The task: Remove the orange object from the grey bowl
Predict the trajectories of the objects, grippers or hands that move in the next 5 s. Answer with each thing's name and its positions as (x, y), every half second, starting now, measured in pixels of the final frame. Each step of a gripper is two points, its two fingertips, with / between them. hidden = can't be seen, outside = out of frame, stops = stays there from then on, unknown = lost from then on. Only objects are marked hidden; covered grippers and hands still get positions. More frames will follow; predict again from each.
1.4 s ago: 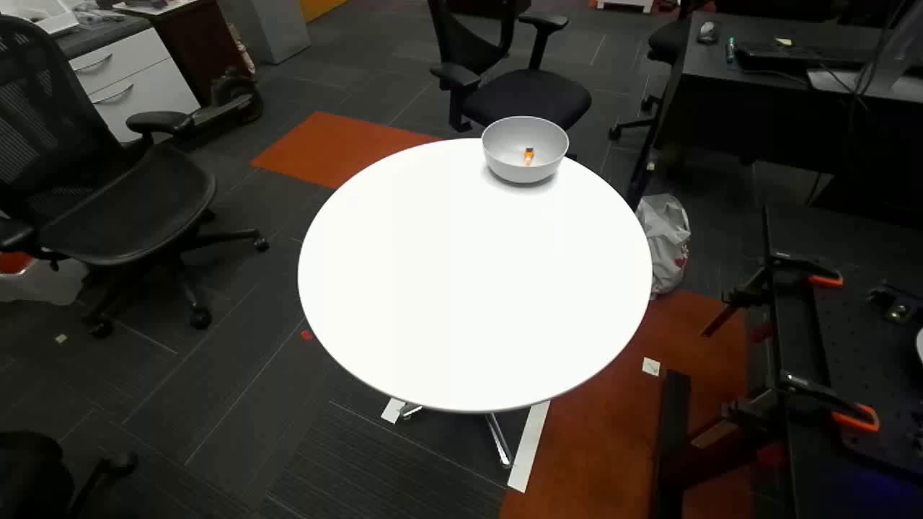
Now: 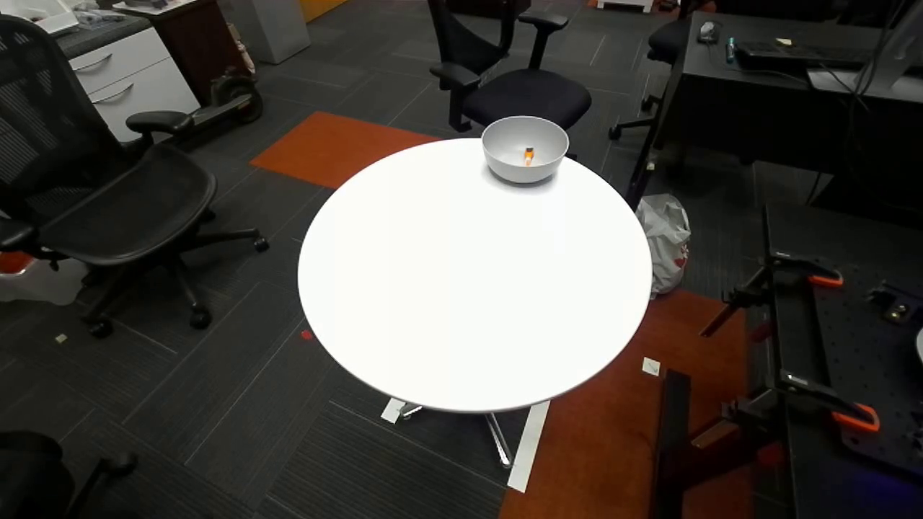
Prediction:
gripper: outside (673, 26)/(607, 24) (633, 58)/(567, 45) (617, 73)/(557, 57) (611, 76)/(552, 62) (609, 77)/(551, 63) (589, 78)/(536, 65) (575, 107)/(527, 98) (567, 131)/(522, 123) (557, 140)/(513, 134) (552, 152)/(510, 145)

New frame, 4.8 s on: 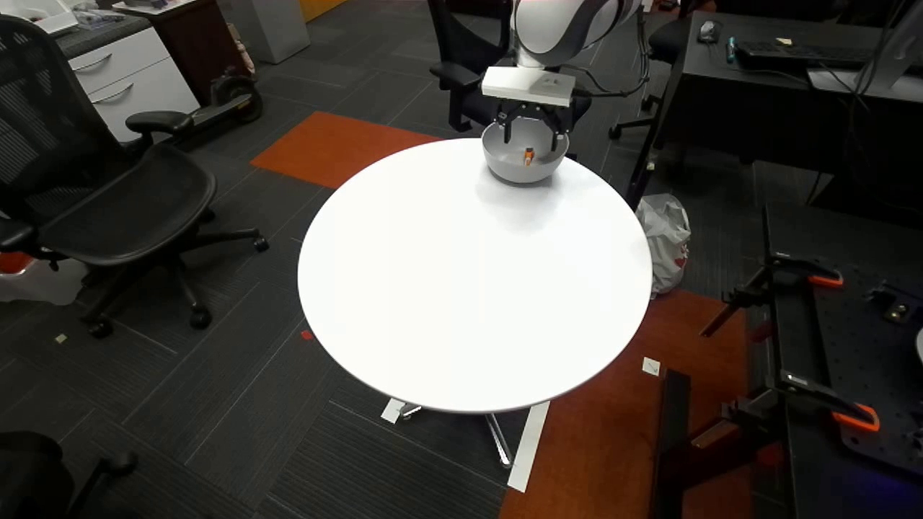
orange pen: (528, 161) (528, 161) (526, 157) (524, 152) (525, 149) (546, 153) (567, 156) (575, 177) (567, 222) (550, 264) (544, 281)
gripper: (553, 147)/(510, 140) (552, 157)/(510, 151) (543, 167)/(514, 162) (529, 166)/(523, 166) (531, 145)/(525, 144) (545, 105)/(539, 104) (574, 127)/(567, 126) (576, 176)/(568, 176) (567, 219)/(559, 220) (558, 240)/(548, 242) (566, 217)/(525, 230)

